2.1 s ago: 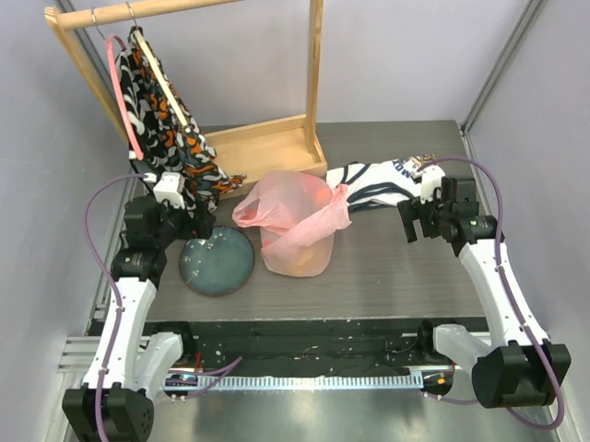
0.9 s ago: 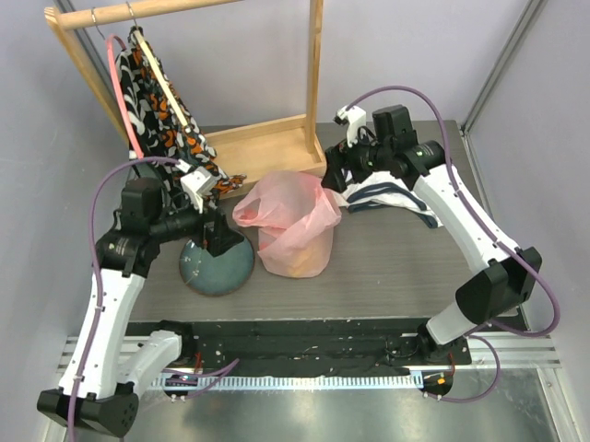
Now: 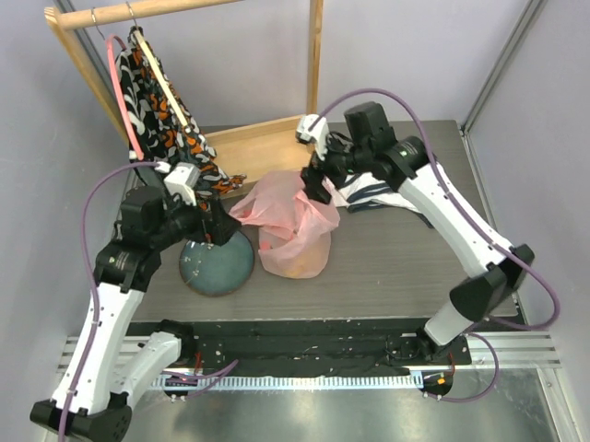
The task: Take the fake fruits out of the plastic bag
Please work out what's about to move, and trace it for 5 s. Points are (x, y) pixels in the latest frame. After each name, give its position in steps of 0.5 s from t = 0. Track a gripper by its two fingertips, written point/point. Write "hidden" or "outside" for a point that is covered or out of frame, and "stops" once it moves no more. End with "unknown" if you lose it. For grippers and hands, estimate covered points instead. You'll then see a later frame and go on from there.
pink plastic bag: (289, 222) (289, 226) (292, 226) (292, 226) (310, 207) (318, 211) (319, 215) (321, 212) (339, 185) (365, 151) (357, 177)
fake orange: hidden hidden hidden hidden (320, 217) hidden hidden hidden hidden hidden (348, 183)
red fake fruit: hidden hidden hidden hidden (316, 190) hidden hidden hidden hidden hidden (377, 185)
robot's left gripper: (210, 214)/(239, 221) (160, 218)/(195, 210) (154, 221)/(188, 211) (158, 218)/(191, 210) (226, 177)/(248, 189) (318, 210)/(330, 234) (328, 192)/(348, 212) (361, 204)/(379, 219) (316, 117)/(316, 117) (302, 165)/(304, 167) (281, 199)/(292, 205)
robot's right gripper: (301, 196)/(311, 167) (251, 226)/(249, 195) (249, 237)/(241, 205) (245, 206)/(245, 205) (310, 112)/(310, 112) (344, 134)/(344, 134) (343, 148)/(343, 148) (347, 144)/(347, 144) (411, 90)/(411, 90) (422, 160)/(422, 160) (404, 198)/(428, 190)

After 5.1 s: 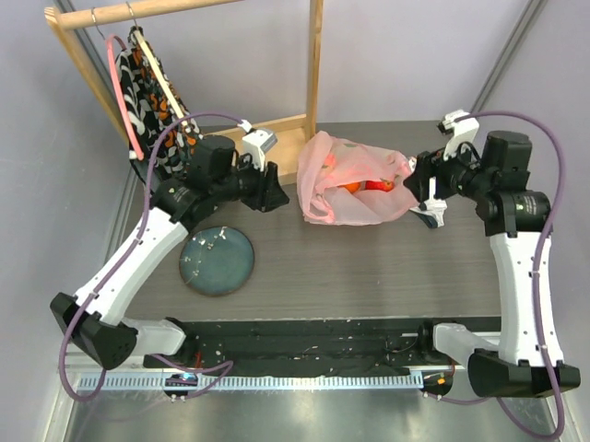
blue-grey plate: (217, 261) (217, 261) (217, 261) (217, 261) (225, 262) (250, 267) (261, 269) (261, 269) (276, 269) (318, 271) (338, 273)
robot's left gripper: (280, 194)/(289, 199) (267, 210)/(281, 227) (234, 264)/(245, 283) (172, 251)/(193, 260) (181, 256)/(197, 258) (232, 260)/(238, 264) (276, 253)/(283, 260) (207, 245)/(228, 246) (229, 265)/(247, 258) (298, 254)/(317, 250) (269, 232)/(290, 237)
robot's right gripper: (405, 182)/(429, 171) (360, 186)/(372, 176) (356, 191)/(371, 180) (356, 198)/(373, 187) (355, 197)/(372, 186) (358, 200)/(375, 189) (362, 204)/(380, 191) (364, 209)/(382, 196) stops

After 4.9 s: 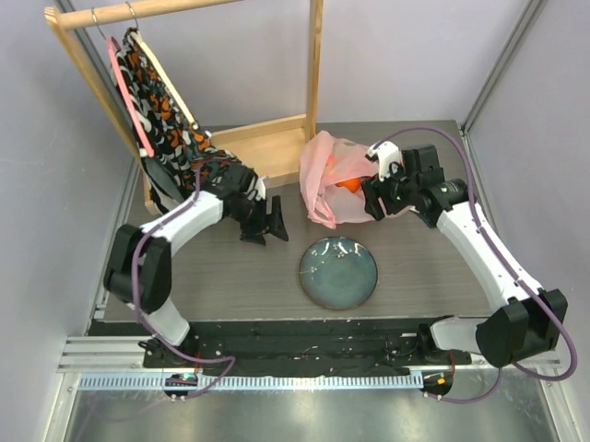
robot's left gripper: (267, 243)/(288, 239) (295, 200)/(301, 230) (332, 222)/(327, 248) (328, 206)/(328, 206) (277, 183)/(278, 183) (317, 199)/(325, 224) (337, 221)/(332, 245) (333, 222)/(332, 224) (292, 174)/(292, 174) (316, 202)/(322, 222) (332, 220)/(330, 240)
robot's right gripper: (367, 209)/(385, 197) (359, 205)/(376, 195) (355, 206)/(372, 197) (355, 208)/(373, 200) (356, 247)/(369, 241) (357, 198)/(375, 190) (371, 184)/(391, 180) (369, 184)/(388, 180) (365, 188)/(381, 183) (357, 189)/(375, 183) (369, 182)/(387, 179)

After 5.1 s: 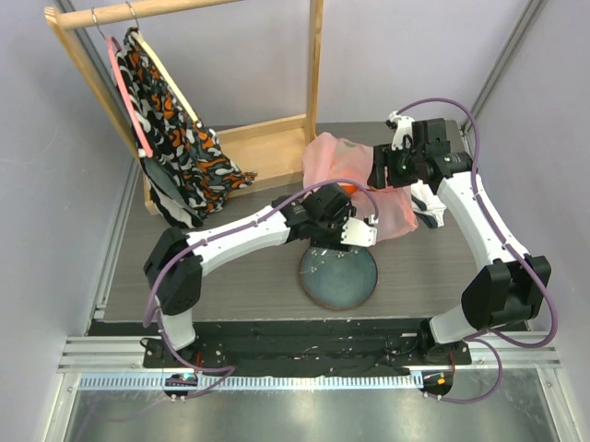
pink plastic bag: (356, 190) (356, 190) (341, 174) (345, 187) (345, 189) (344, 185) (344, 182) stops
fake orange: (346, 184) hidden hidden hidden hidden (342, 183) (342, 183) (343, 191) (347, 218) (327, 250) (327, 260)
robot's left gripper: (332, 219)/(329, 239) (327, 215)/(327, 215) (277, 163)/(277, 163) (288, 192)/(288, 192) (292, 194)/(292, 194) (299, 177)/(299, 177) (301, 178)/(301, 178) (301, 178)/(301, 178) (301, 180)/(302, 180) stops
robot's right gripper: (369, 182)/(387, 179) (367, 182)/(384, 179) (346, 191)/(355, 186) (344, 212)/(352, 206) (347, 207)/(357, 199) (346, 177)/(363, 166) (330, 184)/(353, 170) (332, 189)/(348, 179) (345, 207)/(361, 189) (326, 259)/(336, 241) (320, 268)/(330, 243)

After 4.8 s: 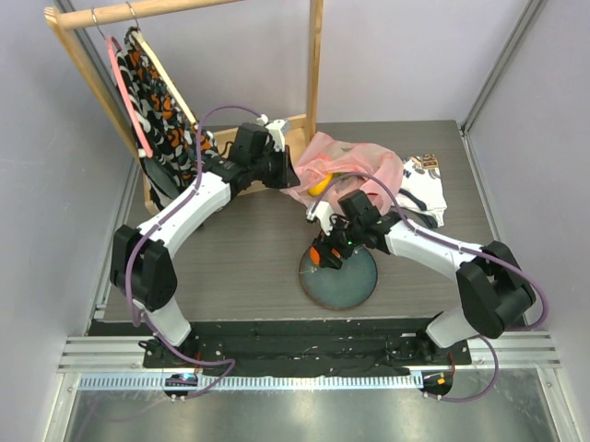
fake orange: (324, 254) (333, 269) (332, 285) (326, 273) (331, 271) stops
yellow fake mango: (322, 180) (322, 180) (322, 180) (322, 180) (323, 179) (322, 179) hidden (321, 170) stops
robot's left gripper: (299, 182)/(299, 182) (299, 182)/(299, 182) (302, 183)/(303, 183) (307, 187)/(307, 187) (308, 192)/(308, 192) (312, 182)/(312, 182) (317, 178)/(317, 178) (304, 192)/(304, 192) (307, 201)/(307, 201) (310, 198)/(310, 198) (316, 192)/(316, 192)
robot's right gripper: (321, 263)/(330, 244) (308, 215)/(320, 189) (329, 202)/(337, 195) (317, 181)/(340, 178) (310, 184)/(324, 186) (343, 193)/(346, 193) (332, 200)/(346, 201) (308, 174)/(331, 178) (303, 176)/(326, 180) (312, 170)/(335, 177) (302, 170)/(324, 176)

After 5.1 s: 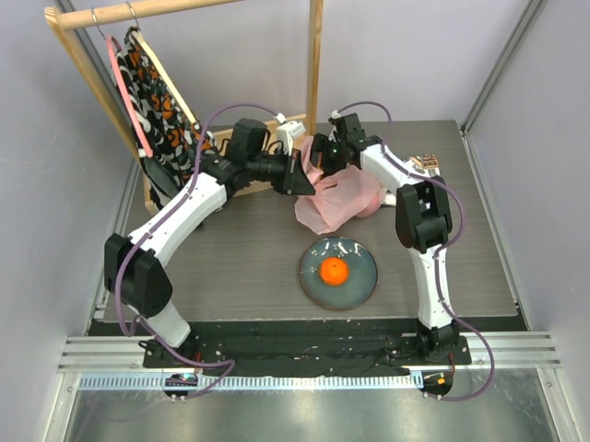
pink plastic bag: (339, 186) (344, 186) (343, 186) (341, 185) (339, 184) (337, 184) (336, 187) (336, 191) (336, 189) (354, 189) (353, 192)
yellow fake mango: (322, 167) (327, 179) (343, 184) (353, 242) (361, 261) (347, 256) (339, 253) stops
robot's left gripper: (316, 192)/(316, 192) (316, 172)/(316, 172) (312, 164)/(312, 164) (309, 170)/(309, 170) (305, 170)/(305, 171) (304, 173)/(304, 173) (302, 173)/(302, 173) (301, 174)/(301, 174) (301, 176)/(301, 176) (328, 182)/(328, 182) (332, 189)/(332, 189)
robot's right gripper: (306, 171)/(322, 175) (322, 172)/(335, 173) (343, 180)/(356, 176) (342, 239)/(345, 221) (360, 266)/(362, 251) (336, 251)/(339, 237) (325, 243)/(330, 213) (323, 186)/(331, 174) (357, 200)/(362, 196) (382, 198)/(388, 190) (352, 210)/(358, 200)

